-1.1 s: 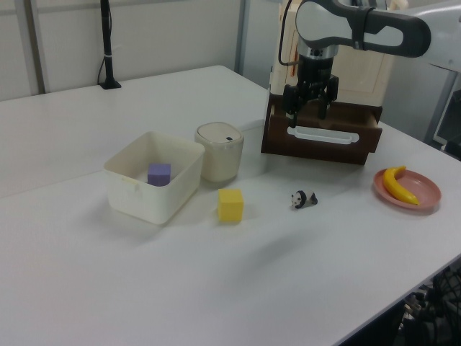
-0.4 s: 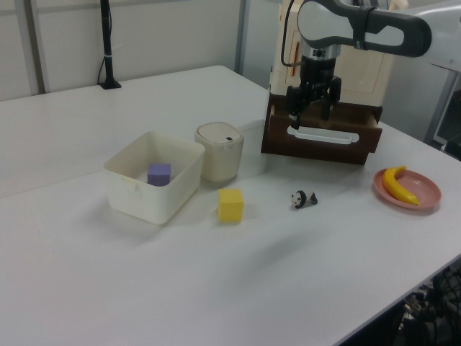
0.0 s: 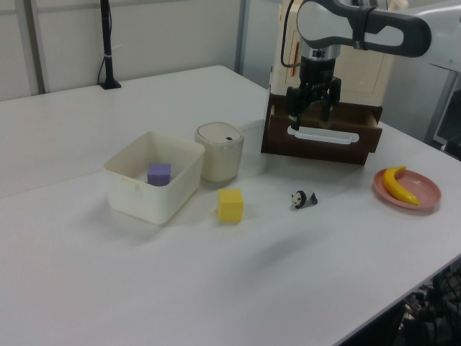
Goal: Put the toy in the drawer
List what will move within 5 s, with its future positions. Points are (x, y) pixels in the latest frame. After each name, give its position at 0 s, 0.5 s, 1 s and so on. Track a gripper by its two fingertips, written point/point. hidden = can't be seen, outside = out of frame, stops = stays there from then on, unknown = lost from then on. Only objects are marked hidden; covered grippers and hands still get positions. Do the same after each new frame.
black and white panda toy: (304, 199) (304, 199) (304, 199) (304, 199) (304, 199) (304, 199) (304, 199) (304, 196) (302, 171) (301, 128) (312, 114)
gripper: (323, 121)/(296, 129) (320, 124)/(298, 131) (321, 125)/(298, 133) (330, 137)/(304, 145) (330, 155)/(302, 162) (325, 174)/(302, 183) (314, 184)/(305, 198) (303, 198)/(299, 205) (306, 176)/(301, 182) (303, 125)/(298, 132) (313, 110)/(308, 119)

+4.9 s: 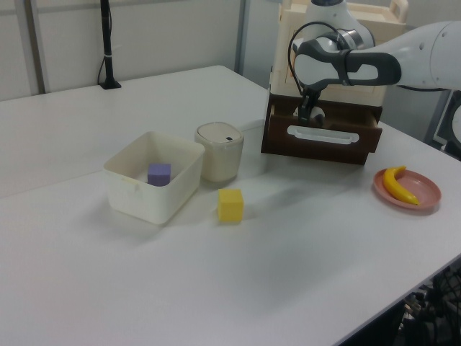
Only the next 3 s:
gripper: (310, 113)/(305, 122) (318, 108)/(314, 118) (319, 98)/(311, 116) (304, 95)/(291, 112) (304, 117)/(282, 128) (327, 118)/(300, 127) (330, 120)/(303, 128)

